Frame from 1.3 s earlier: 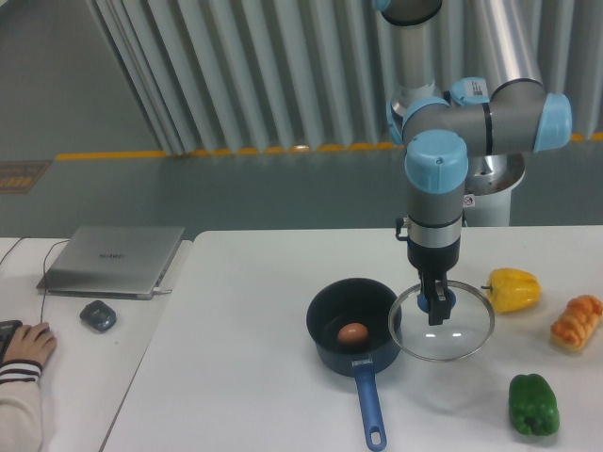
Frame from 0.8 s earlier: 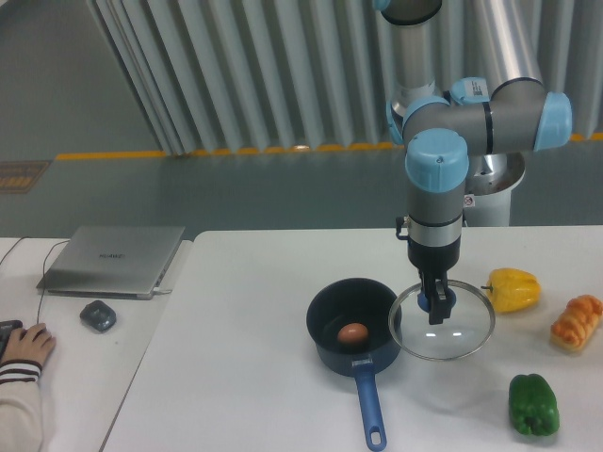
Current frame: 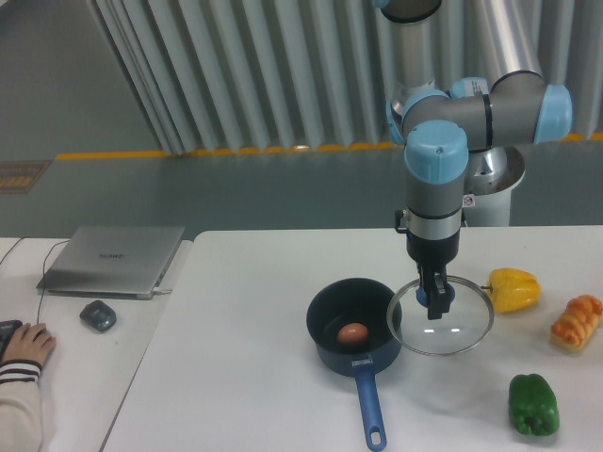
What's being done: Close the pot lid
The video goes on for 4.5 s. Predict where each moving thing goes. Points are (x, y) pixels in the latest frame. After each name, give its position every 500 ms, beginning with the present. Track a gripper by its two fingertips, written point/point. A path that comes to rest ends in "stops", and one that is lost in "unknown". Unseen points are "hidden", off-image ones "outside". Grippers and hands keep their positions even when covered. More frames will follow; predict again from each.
glass lid with blue knob: (440, 315) (422, 313) (389, 310) (366, 309) (358, 307) (353, 308) (351, 309) stops
gripper: (434, 312)/(429, 297) (421, 311)/(416, 296) (379, 308)/(375, 294) (357, 310)/(353, 295) (348, 308)/(345, 293) (345, 312)/(341, 297) (345, 313)/(341, 298) (343, 323)/(335, 287) (353, 317)/(344, 282) (374, 314)/(364, 279)

